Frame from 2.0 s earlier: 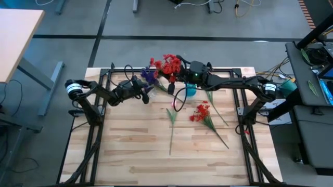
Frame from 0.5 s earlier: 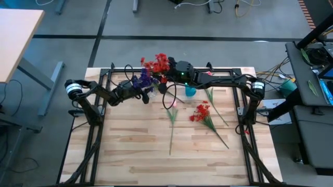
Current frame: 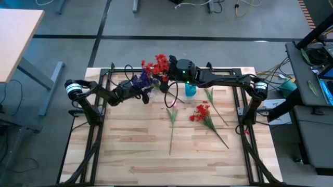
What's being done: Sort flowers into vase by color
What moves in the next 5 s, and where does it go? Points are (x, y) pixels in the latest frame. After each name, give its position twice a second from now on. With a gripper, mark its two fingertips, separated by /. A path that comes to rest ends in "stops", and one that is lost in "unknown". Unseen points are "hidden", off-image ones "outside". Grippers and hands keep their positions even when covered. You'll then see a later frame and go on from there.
red flower bunch: (158, 70) (158, 69) (156, 70) (152, 74) (152, 74) (151, 75) (151, 75) (150, 75) (152, 76) stops
robot's right gripper: (153, 75)/(155, 69) (154, 72)/(154, 72) (152, 73)/(152, 73) (150, 78)/(150, 77) (149, 79)/(149, 79) (150, 79)/(152, 75) (152, 77)/(152, 76) (151, 78)/(151, 78) (151, 81)/(151, 81) (152, 83)/(153, 79) (154, 84)/(157, 76)

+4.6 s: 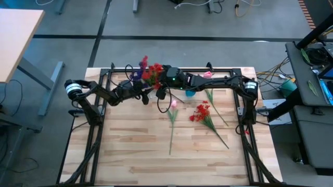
pink tulip: (173, 121) (173, 121) (173, 121) (173, 121) (173, 121) (172, 120) (172, 120) (170, 112) (169, 102) (175, 87) (191, 68)
robot's left gripper: (153, 86)/(154, 88) (152, 85)/(154, 90) (151, 84)/(154, 90) (141, 89)/(144, 95) (136, 92)/(139, 98) (140, 102)/(141, 109) (141, 108)/(141, 114) (142, 109)/(142, 116) (147, 114)/(146, 121) stops
robot's right gripper: (152, 83)/(154, 79) (156, 84)/(159, 76) (162, 85)/(165, 77) (173, 91)/(178, 85) (171, 118)/(176, 113) (170, 127)/(176, 123) (170, 123)/(173, 122) (172, 126)/(172, 125) (172, 109)/(172, 108) (177, 94)/(177, 94) (191, 70)/(192, 70)

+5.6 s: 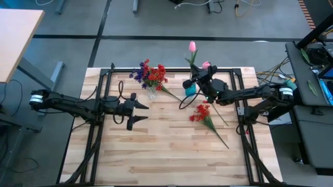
pink tulip: (193, 62) (190, 64) (188, 74) stops
red flower bunch: (206, 119) (206, 119) (206, 119) (206, 119) (206, 119) (206, 119) (206, 119) (202, 118) (193, 115) (182, 110) (173, 99)
robot's left gripper: (149, 109)/(148, 117) (149, 109)/(148, 117) (149, 109)/(148, 117) (148, 108)/(148, 116) (148, 108)/(148, 116) (148, 108)/(148, 116) (148, 108)/(148, 116) (148, 108)/(148, 116) (145, 104)/(147, 112) (146, 101)/(149, 110) (147, 92)/(150, 101)
robot's right gripper: (191, 64)/(191, 64) (189, 67)/(191, 66) (186, 73)/(192, 69) (179, 92)/(185, 87) (187, 125)/(191, 121) (204, 126)/(212, 119) (205, 129)/(213, 122) (205, 128)/(209, 124) (203, 124)/(204, 124) (183, 117)/(183, 117) (174, 106)/(174, 106)

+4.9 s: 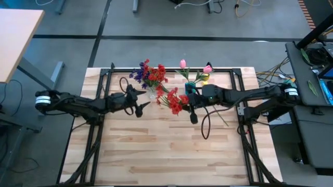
red flower bunch: (173, 101) (175, 93) (168, 88) (160, 84) (157, 82) (156, 81) (157, 79) (158, 78) (156, 79) (154, 80) (152, 81)
robot's left gripper: (147, 93)/(150, 102) (145, 90)/(149, 98) (149, 86)/(153, 93) (150, 84)/(154, 91) (152, 85)/(154, 90) (152, 86)/(154, 89) stops
robot's right gripper: (174, 107)/(174, 107) (172, 98)/(172, 98) (165, 93)/(165, 93) (159, 91)/(159, 91) (155, 86)/(155, 86) (154, 82)/(154, 82) (154, 81)/(154, 81) (155, 79)/(155, 79) (153, 81)/(153, 81) (151, 85)/(151, 84) (152, 85)/(152, 84)

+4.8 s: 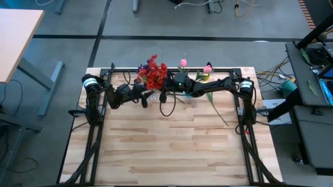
red flower bunch: (152, 81) (149, 85) (148, 86) (148, 85) stops
robot's left gripper: (153, 89)/(154, 92) (153, 89)/(154, 92) (153, 89)/(154, 92) (153, 88)/(154, 92) (153, 88)/(154, 92) (152, 88)/(154, 93) (147, 88)/(150, 94) (142, 88)/(145, 94) (143, 89)/(145, 96) stops
robot's right gripper: (151, 85)/(151, 85) (151, 88)/(152, 84) (151, 88)/(152, 85) (152, 87)/(153, 84) (157, 88)/(159, 80) (166, 92)/(168, 83) (174, 101)/(176, 93) (203, 116)/(208, 111) (207, 113)/(215, 109) (209, 109)/(214, 106) (210, 108)/(210, 108)

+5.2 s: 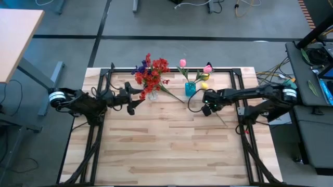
yellow tulip: (211, 102) (210, 110) (196, 120) (179, 117) (172, 119) (172, 119) (172, 118) (172, 119) (180, 119) (185, 113) (187, 72)
robot's left gripper: (144, 91)/(146, 99) (151, 96)/(150, 105) (158, 105)/(156, 114) (166, 108)/(164, 118) (169, 108)/(168, 116) (162, 109)/(161, 117) (152, 106)/(152, 114) (146, 101)/(146, 110) (162, 101)/(160, 111) (174, 109)/(172, 118) (175, 109)/(173, 119)
robot's right gripper: (212, 108)/(212, 108) (212, 117)/(213, 117) (202, 133)/(202, 132) (184, 127)/(184, 127) (175, 127)/(175, 127) (175, 126)/(175, 126) (175, 126)/(175, 126) (175, 126)/(175, 126) (176, 124)/(176, 124) (177, 119)/(177, 119) (182, 78)/(182, 78)

